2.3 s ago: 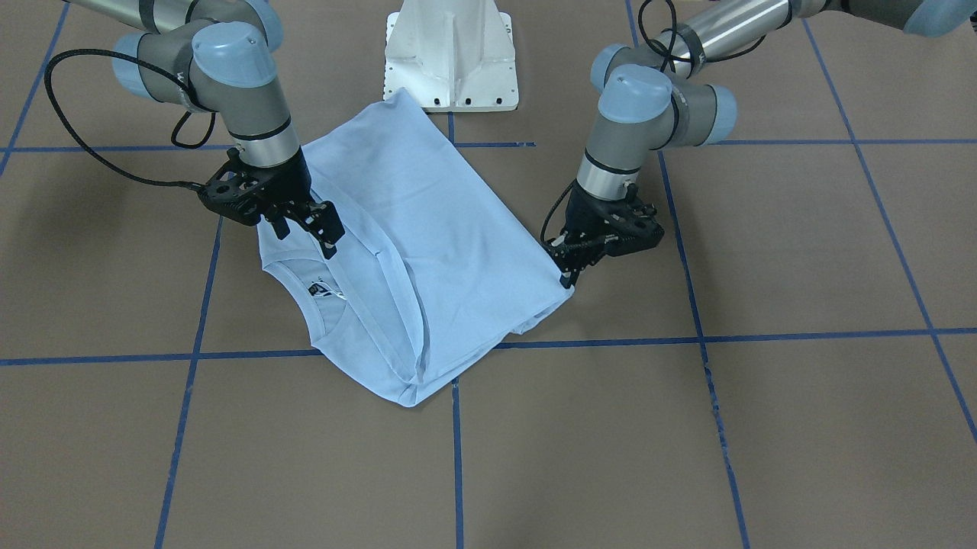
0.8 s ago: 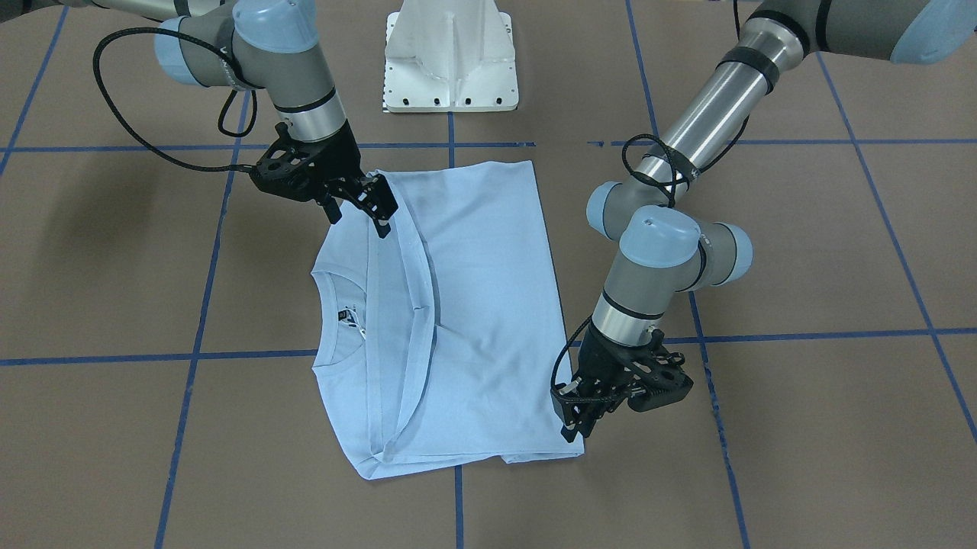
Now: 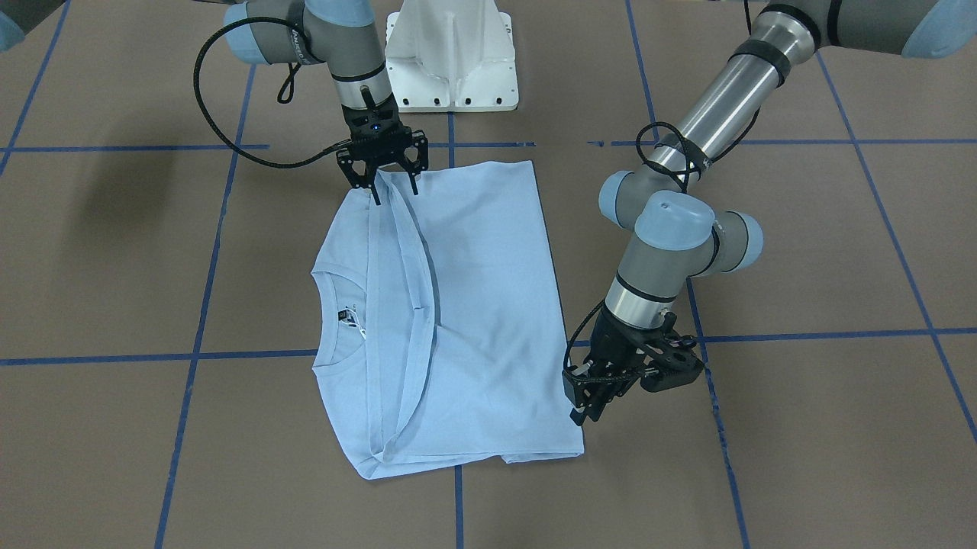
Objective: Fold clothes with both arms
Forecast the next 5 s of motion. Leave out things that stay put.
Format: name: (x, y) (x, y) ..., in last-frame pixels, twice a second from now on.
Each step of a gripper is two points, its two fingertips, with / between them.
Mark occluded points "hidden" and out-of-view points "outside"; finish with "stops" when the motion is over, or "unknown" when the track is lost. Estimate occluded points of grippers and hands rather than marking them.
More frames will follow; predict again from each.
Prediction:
robot's left gripper: (589, 420)/(575, 424) (591, 418)/(576, 422) (593, 418)/(579, 421) (594, 417)/(580, 421) (592, 417)/(578, 420) (591, 416)/(577, 420) (587, 413)/(573, 416) (572, 386)/(557, 388) (570, 327)/(551, 326) (573, 321)/(554, 320) (574, 319)/(555, 318)
robot's right gripper: (414, 195)/(381, 204) (407, 192)/(389, 198) (400, 194)/(392, 197) (382, 193)/(382, 193) (369, 190)/(369, 190) (379, 187)/(364, 191) (392, 181)/(353, 185) (392, 186)/(356, 180) (389, 193)/(355, 182) stops

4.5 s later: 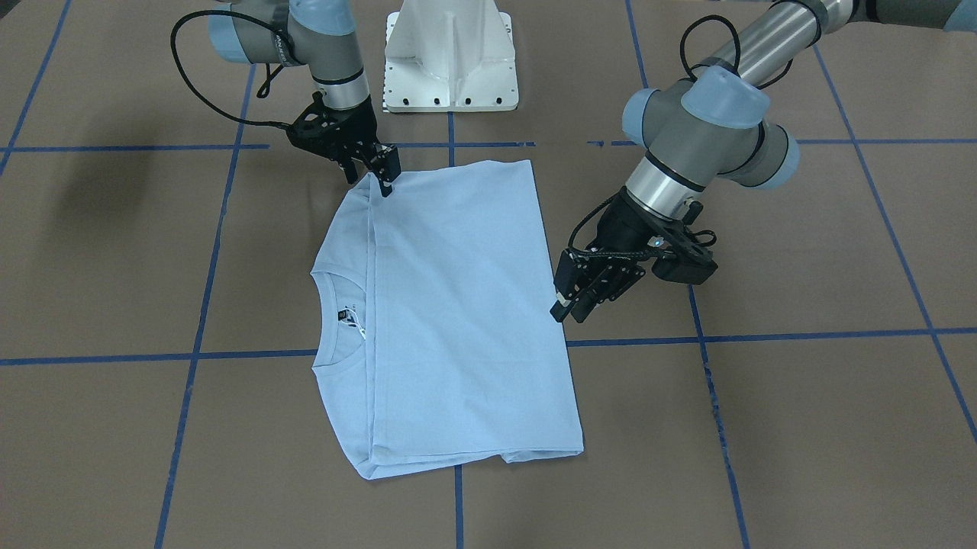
robot's left gripper: (574, 321)/(554, 320) (574, 319)/(555, 318) (577, 320)/(557, 320) (567, 309)/(548, 309) (526, 212)/(503, 213) (531, 158)/(509, 163) (531, 166)/(507, 174) (535, 167)/(511, 176) (536, 168)/(514, 177) (527, 167)/(515, 172) (527, 164)/(514, 170)
robot's right gripper: (387, 196)/(355, 183) (385, 196)/(357, 184) (374, 191)/(373, 191) (378, 181)/(377, 180) (374, 170)/(373, 170) stops

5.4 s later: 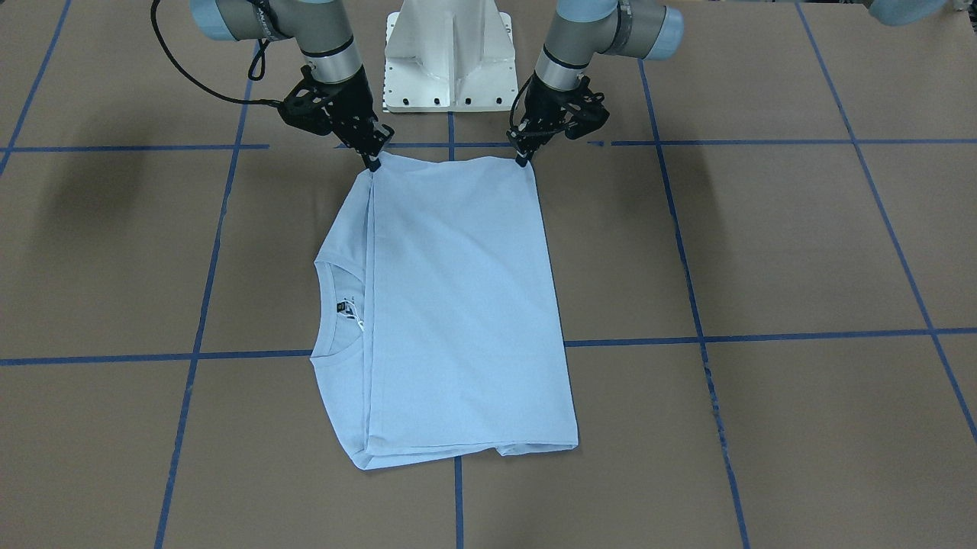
light blue T-shirt: (444, 310) (441, 278) (439, 257) (439, 261) (440, 286) (442, 311) (442, 319) stops
robot's left gripper: (522, 166)/(519, 167) (513, 142)/(512, 142) (499, 91)/(498, 91) (502, 117)/(501, 117) (531, 195)/(530, 195) (545, 281)/(544, 281) (571, 363)/(569, 364) (636, 406)/(588, 415) (762, 378)/(701, 370) outside/(917, 308) outside
robot's right gripper: (375, 170)/(374, 170) (370, 161)/(369, 161) (360, 122)/(359, 122) (358, 156)/(357, 155) (353, 238)/(352, 237) (362, 304)/(361, 304) (367, 381)/(360, 376) (339, 438)/(297, 423) (188, 442)/(128, 430) outside outside

